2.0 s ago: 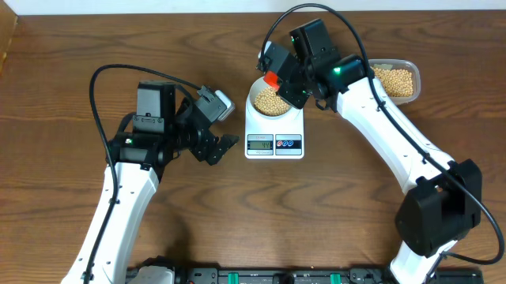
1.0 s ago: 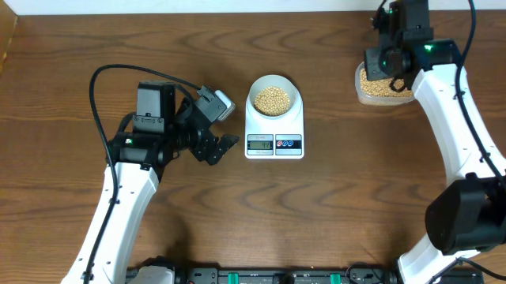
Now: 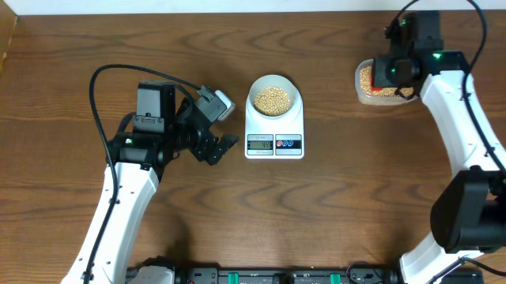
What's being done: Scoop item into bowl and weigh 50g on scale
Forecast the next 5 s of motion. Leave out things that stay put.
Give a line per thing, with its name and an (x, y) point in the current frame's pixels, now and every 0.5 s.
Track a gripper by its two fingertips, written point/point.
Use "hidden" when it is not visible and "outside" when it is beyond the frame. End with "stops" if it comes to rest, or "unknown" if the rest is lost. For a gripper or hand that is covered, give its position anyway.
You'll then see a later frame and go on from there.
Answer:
red measuring scoop: (383, 80) (388, 80) (386, 82) (385, 80) (393, 80) (397, 82) (392, 82) (387, 77) (393, 77) (394, 72) (376, 63)
robot's right gripper: (382, 72)/(382, 72) (388, 74)/(388, 74) (382, 78)/(382, 78) (383, 77)/(383, 77) (398, 75)/(398, 75) (401, 78)/(401, 78) (393, 78)/(393, 78) (389, 74)/(389, 74) (401, 74)/(401, 74) (402, 69)/(402, 69) (382, 61)/(382, 61)

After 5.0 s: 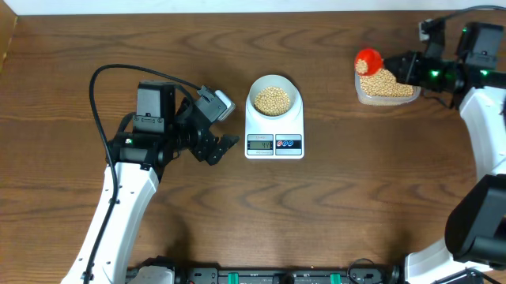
red measuring scoop: (376, 63) (329, 59) (303, 68) (289, 73) (281, 77) stops
robot's right gripper: (382, 61)/(382, 61) (336, 58)/(336, 58) (308, 67)/(308, 67) (296, 72)/(296, 72) (288, 77)/(288, 77) stops

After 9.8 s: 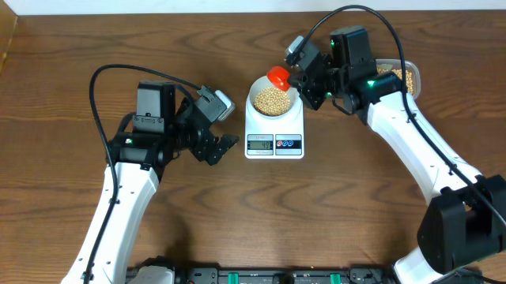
red measuring scoop: (285, 79) (284, 79) (283, 78) (283, 78) (298, 54) (342, 52) (382, 69) (397, 77) (397, 84) (392, 92) (393, 94)
robot's right gripper: (290, 81)/(290, 81) (288, 81)/(288, 81) (289, 81)/(289, 81) (289, 81)/(289, 81) (290, 57)/(290, 57) (354, 44)/(354, 44) (389, 65)/(389, 65) (407, 71)/(407, 71) (403, 77)/(403, 77) (395, 77)/(402, 91) (387, 78)/(408, 106)

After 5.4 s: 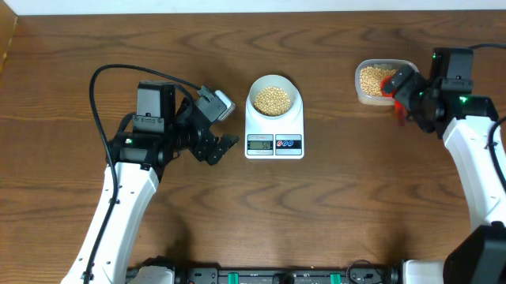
robot's left gripper: (214, 111)/(237, 138) (214, 111)/(237, 138) (214, 111)/(237, 138) (214, 111)/(237, 138) (214, 111)/(237, 138) (214, 111)/(237, 138) (214, 111)/(237, 138) (214, 111)/(237, 138) (218, 120)/(239, 143) (222, 118)/(243, 142) (240, 131)/(260, 155)
robot's right gripper: (389, 83)/(418, 109) (383, 83)/(418, 101) (387, 91)/(432, 96) (389, 97)/(434, 95) stops

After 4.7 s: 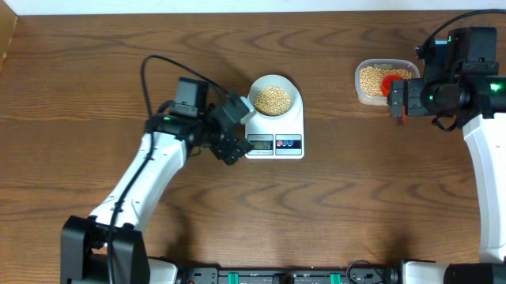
robot's left gripper: (233, 122)/(252, 147) (239, 128)/(260, 151) (243, 126)/(267, 144) (247, 133)/(275, 146) (242, 133)/(272, 144) (242, 126)/(273, 137) (242, 120)/(272, 132) (245, 136)/(275, 148) (244, 140)/(275, 151) (235, 126)/(267, 142) (182, 136)/(220, 148)

